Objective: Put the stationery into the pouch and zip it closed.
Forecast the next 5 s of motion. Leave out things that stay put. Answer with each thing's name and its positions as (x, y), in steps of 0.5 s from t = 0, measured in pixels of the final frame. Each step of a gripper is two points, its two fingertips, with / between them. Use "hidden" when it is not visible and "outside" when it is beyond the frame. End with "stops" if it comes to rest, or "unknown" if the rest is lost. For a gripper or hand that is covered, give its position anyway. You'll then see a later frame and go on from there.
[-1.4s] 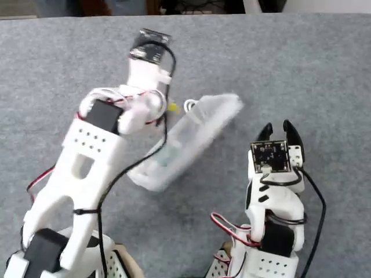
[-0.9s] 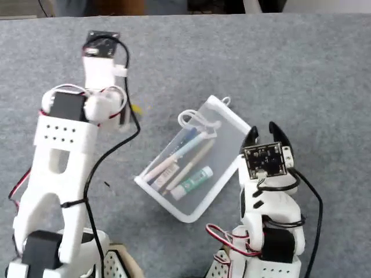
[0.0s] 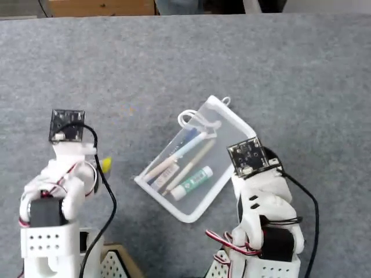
left gripper: (79, 160)/(109, 159) (85, 173)/(110, 176) (82, 185)/(106, 188) (81, 188)/(104, 191) (78, 189)/(102, 188) (77, 190)/(87, 188) (77, 190)/(83, 189) stops
right gripper: (248, 151)/(260, 147) (245, 166)/(254, 162) (242, 177)/(249, 174) (241, 182)/(247, 180) stops

